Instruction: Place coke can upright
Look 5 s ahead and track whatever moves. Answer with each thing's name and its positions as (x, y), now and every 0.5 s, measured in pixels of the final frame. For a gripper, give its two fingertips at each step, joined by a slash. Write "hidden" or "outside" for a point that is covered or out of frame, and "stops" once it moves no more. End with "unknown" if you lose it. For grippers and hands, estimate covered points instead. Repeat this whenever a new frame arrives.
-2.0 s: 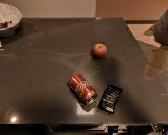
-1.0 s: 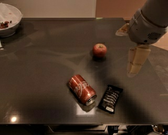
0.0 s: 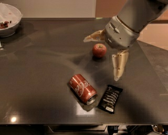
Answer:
red coke can: (83, 89) (83, 89) (83, 89) (82, 90) (82, 90) (82, 90) (83, 90) (83, 89) (81, 88) (74, 82) (65, 75)
robot gripper: (84, 41)/(116, 80) (71, 51)/(113, 83) (62, 64)/(112, 82) (60, 77)/(110, 81) (60, 88)/(109, 82) (62, 96)/(108, 83) (69, 100)/(103, 85) (74, 98)/(96, 87) (73, 95)/(92, 88) (63, 86)/(83, 85) (53, 77)/(73, 82)

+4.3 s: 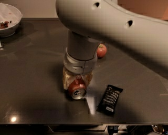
red coke can: (76, 84) (68, 78) (65, 72) (64, 68) (67, 66) (70, 65) (70, 66) (68, 68) (68, 70) (68, 71) (68, 72)
robot gripper: (66, 89)/(86, 86) (56, 80)/(77, 83) (54, 72)/(71, 80) (56, 63)/(68, 76) (60, 59)/(68, 73) (64, 59)/(68, 71) (66, 59)/(67, 71) (66, 61)/(66, 72) (66, 62)/(66, 74) (67, 64)/(66, 76) (67, 65)/(67, 76)

